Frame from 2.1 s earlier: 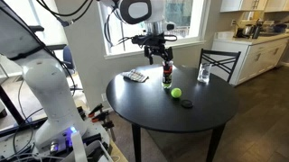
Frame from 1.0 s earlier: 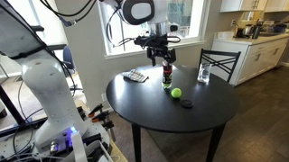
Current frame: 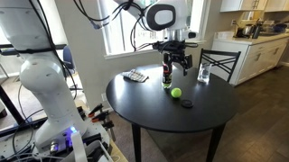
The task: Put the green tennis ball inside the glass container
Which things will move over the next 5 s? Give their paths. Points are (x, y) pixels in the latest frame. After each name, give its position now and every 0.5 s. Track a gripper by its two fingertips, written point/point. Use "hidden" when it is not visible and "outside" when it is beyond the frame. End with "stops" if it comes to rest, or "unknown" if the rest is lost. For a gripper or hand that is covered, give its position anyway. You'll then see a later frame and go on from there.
gripper: (185, 76)/(171, 72) (188, 76)/(174, 73) (188, 76)/(174, 73) (188, 76)/(174, 73) (188, 76)/(174, 73) (188, 76)/(174, 73) (188, 76)/(174, 73) (191, 78)/(177, 75) (194, 75)/(181, 72) (187, 73)/(176, 70) (184, 80)/(173, 77)

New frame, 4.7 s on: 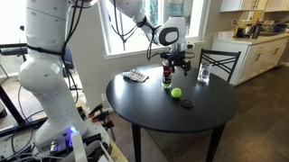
gripper: (185, 76)/(174, 73) (184, 81)/(173, 78) (184, 82)/(173, 78) (181, 88)/(171, 83) (180, 94)/(170, 89) (183, 97)/(173, 92) (185, 96)/(175, 91) stops

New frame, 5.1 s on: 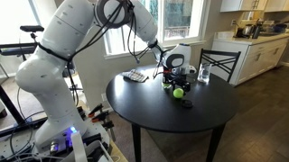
green tennis ball: (178, 93) (177, 92) (177, 92) (183, 85) (184, 74) (184, 63) (178, 54) (171, 54) (167, 56) stops
gripper: (184, 95)/(174, 91) (182, 95)/(175, 92) (182, 95)/(175, 92) (188, 88)/(181, 85) (191, 76)/(183, 74) (191, 64)/(183, 63) (184, 53)/(177, 53) (175, 55)/(168, 55) (171, 56)/(164, 55) (171, 57)/(164, 56) (173, 59)/(165, 58)

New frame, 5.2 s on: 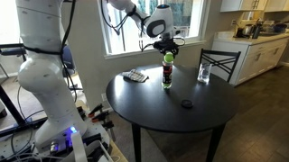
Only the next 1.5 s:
green tennis ball: (169, 58) (169, 58) (169, 59) (168, 67)

